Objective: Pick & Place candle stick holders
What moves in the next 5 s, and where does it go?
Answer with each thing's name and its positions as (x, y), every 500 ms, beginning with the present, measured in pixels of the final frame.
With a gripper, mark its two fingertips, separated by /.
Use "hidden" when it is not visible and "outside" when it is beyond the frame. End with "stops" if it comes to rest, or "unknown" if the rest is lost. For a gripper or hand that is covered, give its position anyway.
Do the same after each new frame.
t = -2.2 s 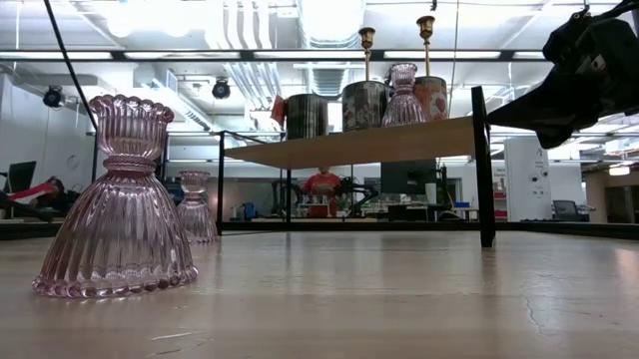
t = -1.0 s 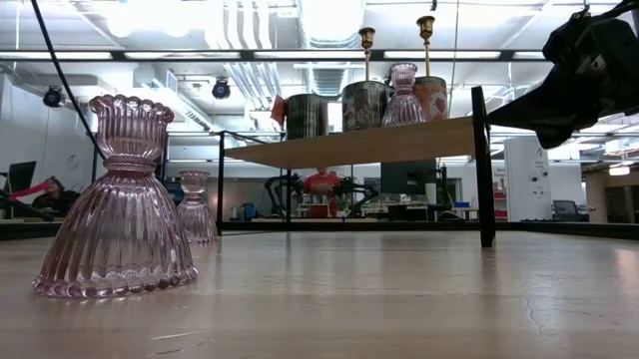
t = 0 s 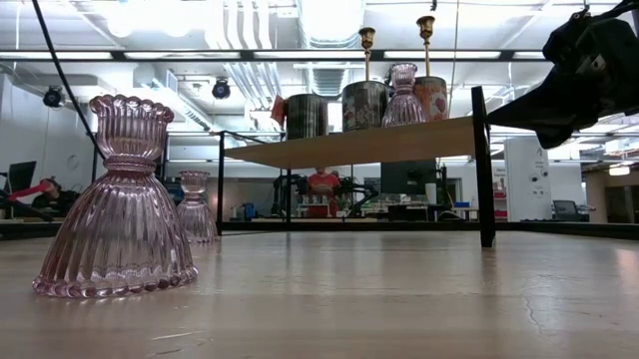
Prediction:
brass candlestick holder: hidden (87, 105) (222, 71) (287, 79) (302, 93) (302, 102) stops
robot's left gripper: outside (98, 46)/(96, 42) (230, 20)/(233, 18) (275, 48)/(278, 46) (299, 76)/(301, 75) (299, 91)/(301, 89) (303, 94)/(305, 92) (308, 89)/(313, 85) (281, 82)/(286, 81) (262, 101)/(265, 97) (263, 136)/(266, 130)

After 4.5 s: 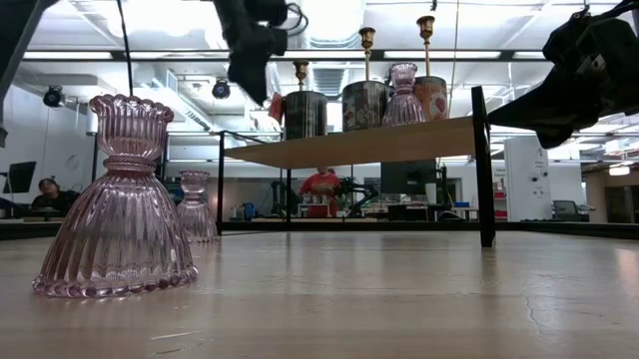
robot's left gripper: (262, 101)/(265, 97) (263, 136)/(266, 130) (289, 115)/(294, 105) (282, 122)/(288, 113) (287, 101)/(291, 93) (283, 67)/(287, 62) (317, 97)/(321, 96) (314, 116)/(316, 116) (304, 122)/(306, 122) (339, 95)/(340, 94) (353, 83)/(353, 83)

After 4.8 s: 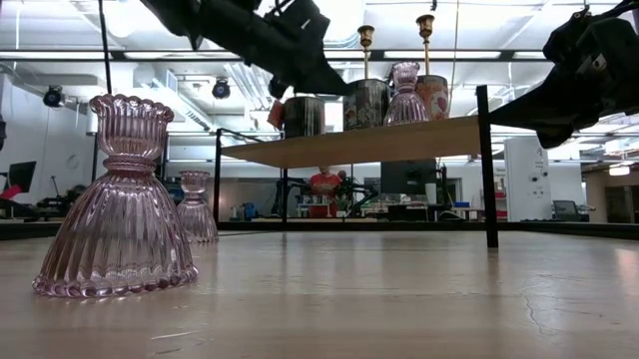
robot's left gripper: (346, 83)/(346, 83) (355, 98)/(355, 98) (360, 110)/(360, 109) (354, 111)/(354, 111) (316, 103)/(316, 103) (219, 131)/(217, 131) (196, 173)/(192, 180) (193, 186)/(188, 192) (175, 199)/(172, 200) (181, 192)/(179, 193) (204, 159)/(204, 159)

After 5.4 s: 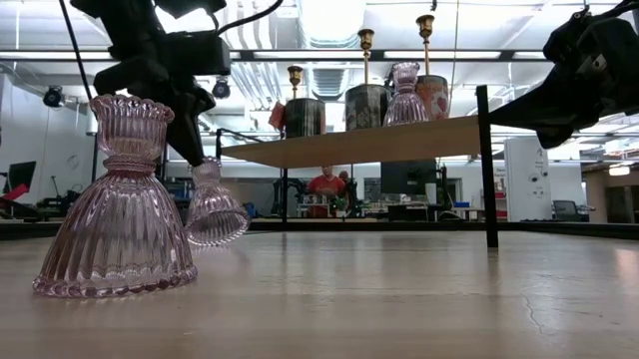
pink glass candle holder: (215, 203) (213, 202) (214, 202) (231, 178) (249, 149) (267, 117) (288, 107) (312, 110) (326, 111) stops
robot's left gripper: (203, 160)/(203, 160) (205, 155)/(204, 155) (207, 157)/(207, 158) (224, 133)/(224, 133) (237, 112)/(237, 112) (255, 72)/(255, 73) (275, 61)/(275, 61) (299, 74)/(299, 74) (324, 70)/(324, 70) (320, 73)/(320, 73) (321, 73)/(320, 75)

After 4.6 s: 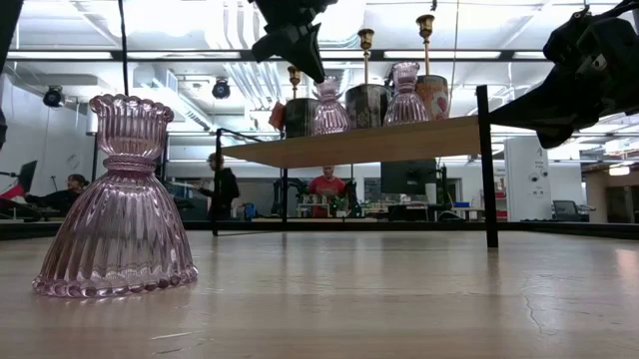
pink glass candle holder: (121, 201) (121, 201) (121, 201) (121, 201) (121, 201) (122, 202) (127, 202) (132, 202) (143, 205) (171, 207) (209, 206)
robot's left gripper: (321, 74)/(321, 74) (321, 72)/(320, 75) (306, 70)/(305, 71) (250, 28)/(236, 21) outside (132, 18)/outside (131, 81)/(76, 59) (137, 125)/(81, 116) (143, 170)/(129, 172) (174, 188)/(169, 190) (216, 167)/(214, 168)

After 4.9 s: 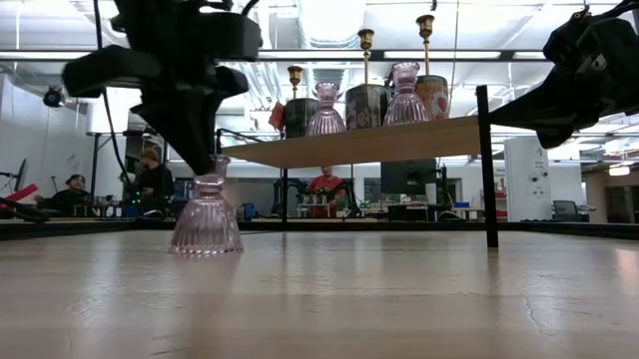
pink glass candle holder: (208, 207) (212, 200) (217, 193) (222, 185) (232, 165) (250, 127) (266, 101) (268, 113) (271, 122) stops
robot's left gripper: (212, 170)/(210, 171) (218, 166)/(217, 166) (215, 151)/(215, 151) (222, 137)/(222, 137) (224, 130)/(224, 130) (245, 82)/(245, 82) (257, 67)/(257, 67) (265, 85)/(265, 86) (272, 91)/(271, 95) (241, 75)/(240, 81) (222, 68)/(222, 67)

